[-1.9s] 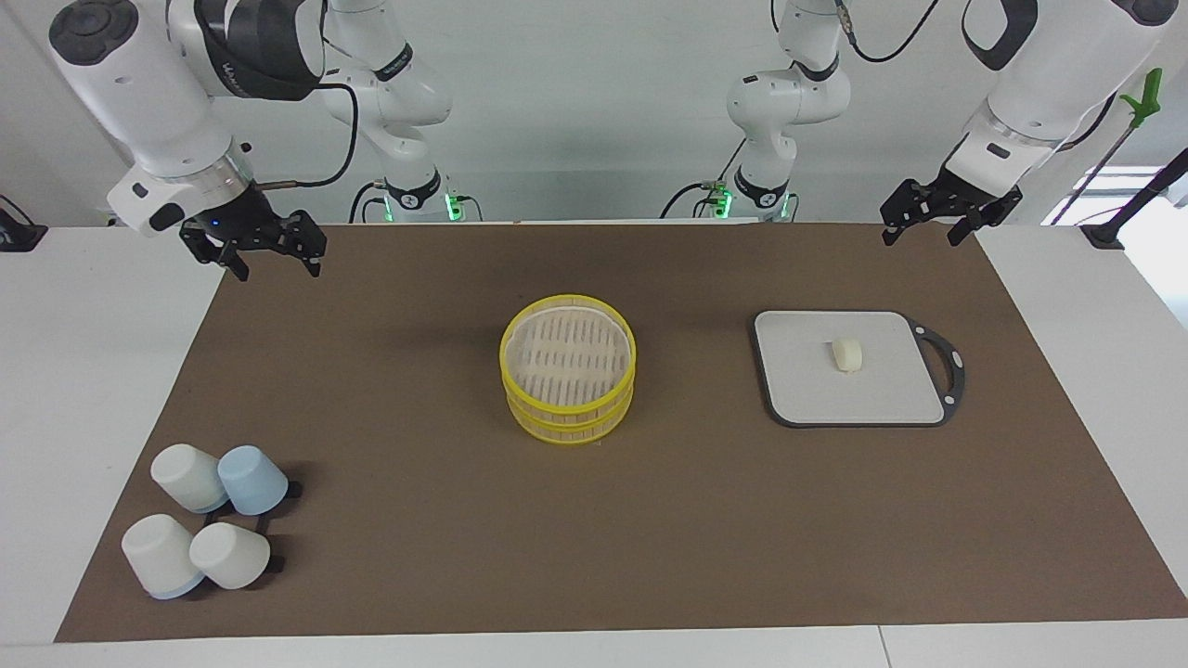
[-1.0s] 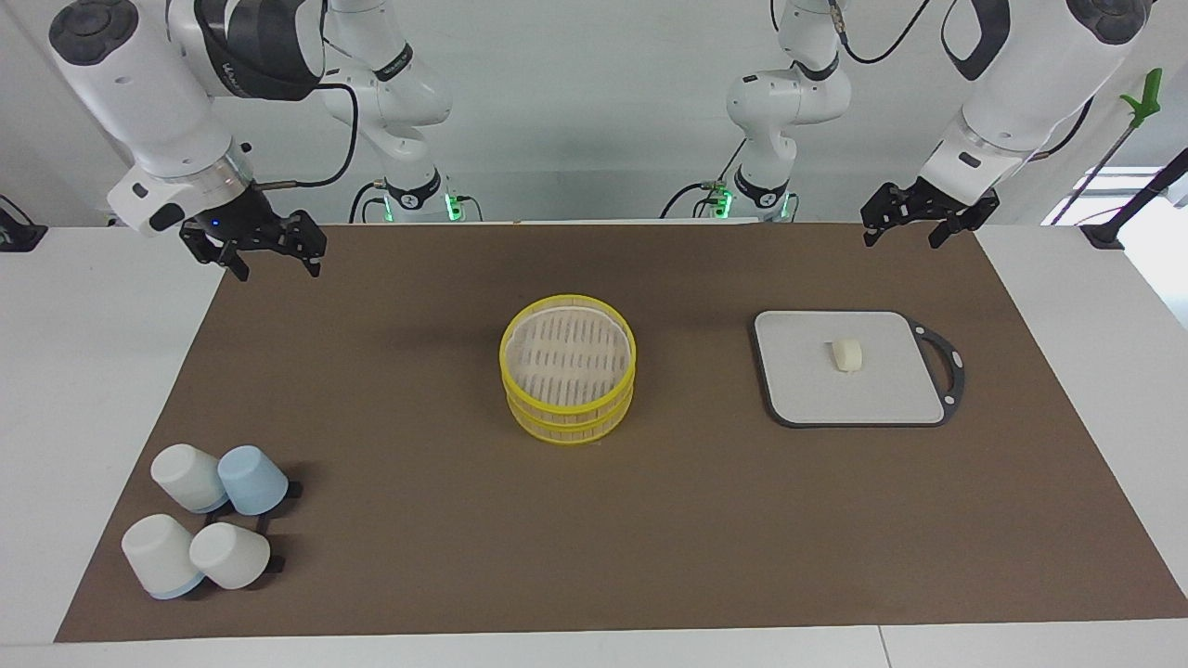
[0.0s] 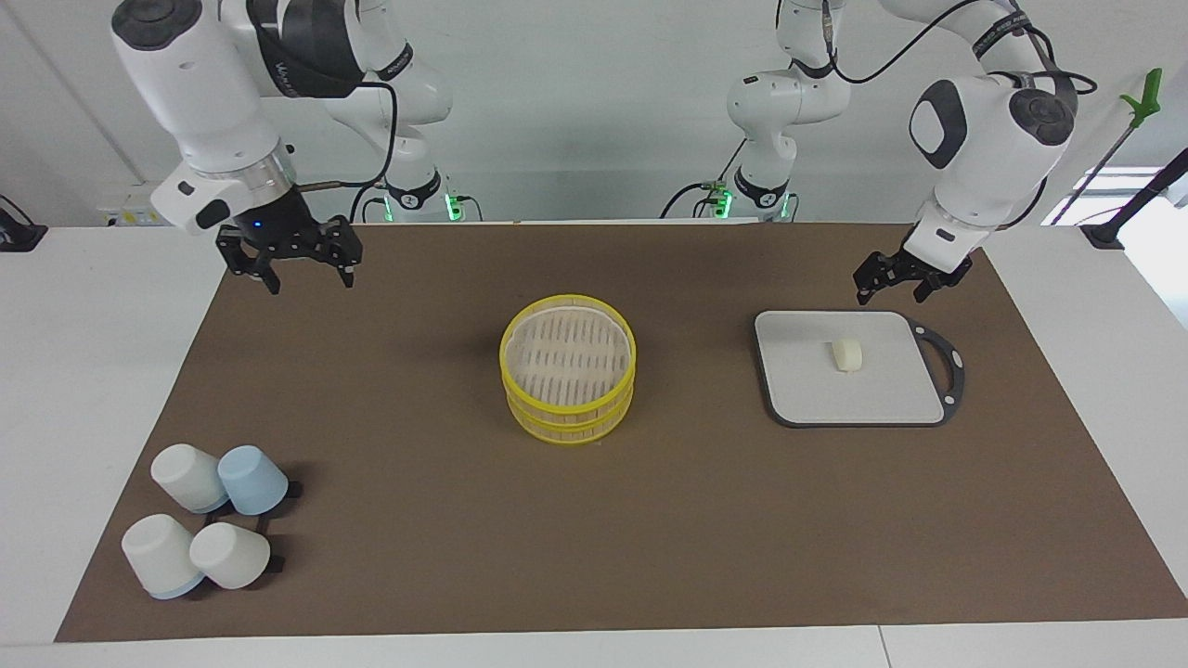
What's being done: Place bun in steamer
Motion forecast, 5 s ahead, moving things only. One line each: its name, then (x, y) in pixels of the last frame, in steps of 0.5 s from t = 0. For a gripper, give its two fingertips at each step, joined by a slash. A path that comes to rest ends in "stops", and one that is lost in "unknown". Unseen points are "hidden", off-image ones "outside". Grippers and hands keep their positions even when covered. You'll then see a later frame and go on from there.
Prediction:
yellow-rimmed bamboo steamer lid: (568, 360) (568, 360) (568, 360) (568, 360) (568, 360) (568, 359) (558, 352) (463, 372) (338, 407) (312, 410) (300, 412)
small white bun: (846, 354) (846, 354) (846, 354) (846, 354) (846, 354) (846, 354) (846, 354) (847, 355) (844, 356) (781, 355) (647, 351)
robot's left gripper: (863, 303)/(916, 300) (844, 329)/(893, 326) (833, 344)/(877, 341) (835, 351)/(878, 349) (834, 353)/(875, 351) (831, 357)/(869, 356) (832, 357)/(866, 356) (831, 357)/(863, 356) (840, 357)/(860, 357) (778, 357)/(799, 352) (629, 353)/(651, 346)
robot's right gripper: (282, 290)/(349, 284) (431, 306)/(493, 303) (535, 328)/(591, 331) (591, 346)/(643, 349) (608, 348)/(657, 349) (616, 354)/(642, 356) (628, 348)/(633, 348) (531, 361)/(537, 361) (417, 388)/(423, 388) (395, 391)/(402, 390) (383, 393)/(390, 393)

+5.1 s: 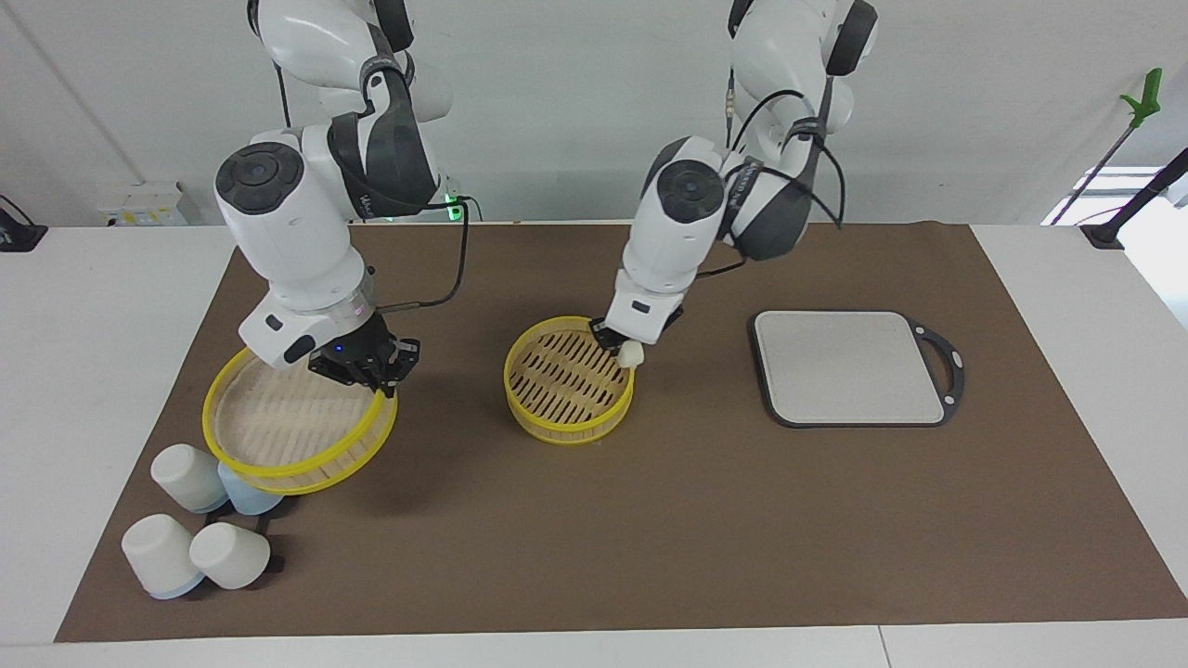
yellow-rimmed bamboo steamer lid: (299, 412) (284, 416) (284, 414) (288, 413) (354, 394) (494, 363) (553, 364) (564, 364) stops
small white bun: (629, 351) (577, 373) (573, 373) (571, 372) (570, 371) (570, 371) hidden hidden hidden hidden hidden
robot's left gripper: (611, 353)/(632, 346) (562, 374)/(582, 368) (558, 375)/(579, 369) (545, 377)/(592, 363) (634, 366)/(682, 343) (774, 341)/(820, 317) (866, 283)/(918, 271) (896, 247)/(951, 239) (895, 246)/(952, 237) (891, 246)/(948, 238) (889, 239)/(947, 232)
robot's right gripper: (382, 393)/(388, 393) (367, 396)/(373, 395) (363, 396)/(369, 396) (363, 396)/(370, 396) (402, 393)/(408, 393) (580, 359)/(586, 360) (622, 377)/(628, 378) (630, 371)/(635, 372) (630, 368)/(635, 369) (630, 368)/(635, 368) (601, 360)/(642, 366)

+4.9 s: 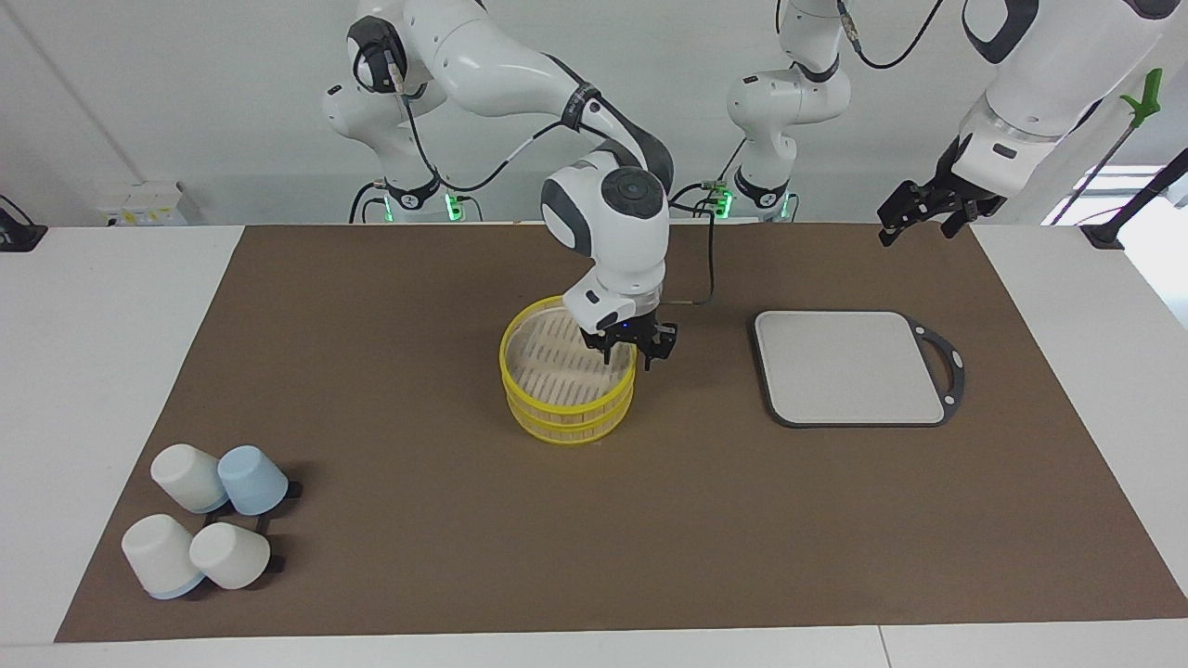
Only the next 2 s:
robot's right gripper: (610, 363)/(643, 368) (462, 336)/(526, 336) (291, 300)/(362, 295) (259, 265)/(325, 263) (252, 270)/(318, 270)

